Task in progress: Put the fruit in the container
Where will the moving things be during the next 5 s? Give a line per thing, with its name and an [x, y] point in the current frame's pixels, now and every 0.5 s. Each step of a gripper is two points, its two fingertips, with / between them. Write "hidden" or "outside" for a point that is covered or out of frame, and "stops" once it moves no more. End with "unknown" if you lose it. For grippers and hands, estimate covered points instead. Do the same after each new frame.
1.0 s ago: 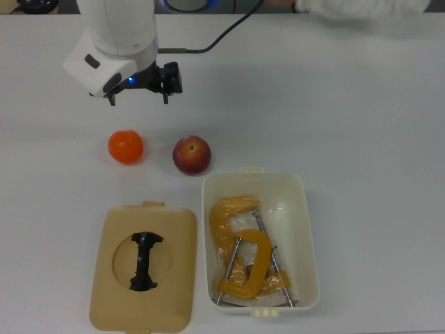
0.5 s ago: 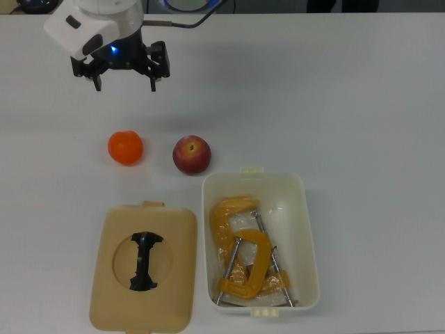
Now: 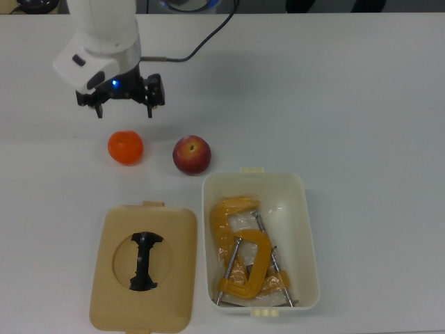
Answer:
orange mandarin: [126, 148] [126, 148] [121, 147] [116, 151] [158, 176] [213, 212] [227, 227] stops
red apple: [192, 154] [192, 154] [192, 154] [192, 154] [192, 154] [192, 154] [192, 154] [192, 154] [192, 154] [193, 159] [191, 164]
gripper: [103, 114]/[149, 114] [103, 146]/[145, 145] [101, 147]/[137, 146] [98, 152]/[134, 152] [136, 174]/[178, 173] [185, 201]/[227, 198] [181, 178]/[231, 175] [165, 141]/[208, 137] [164, 143]/[204, 138] [173, 149]/[207, 143] [180, 158]/[210, 152]

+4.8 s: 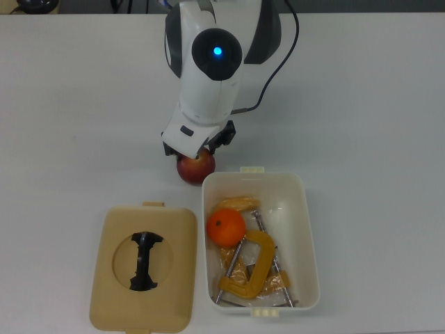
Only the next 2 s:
red apple: [196, 165] [181, 164] [178, 158] [220, 195] [276, 212]
gripper: [180, 157]/[210, 152] [165, 155]/[196, 151] [157, 144]/[194, 142] [198, 178]/[239, 176] [182, 136]/[231, 132]

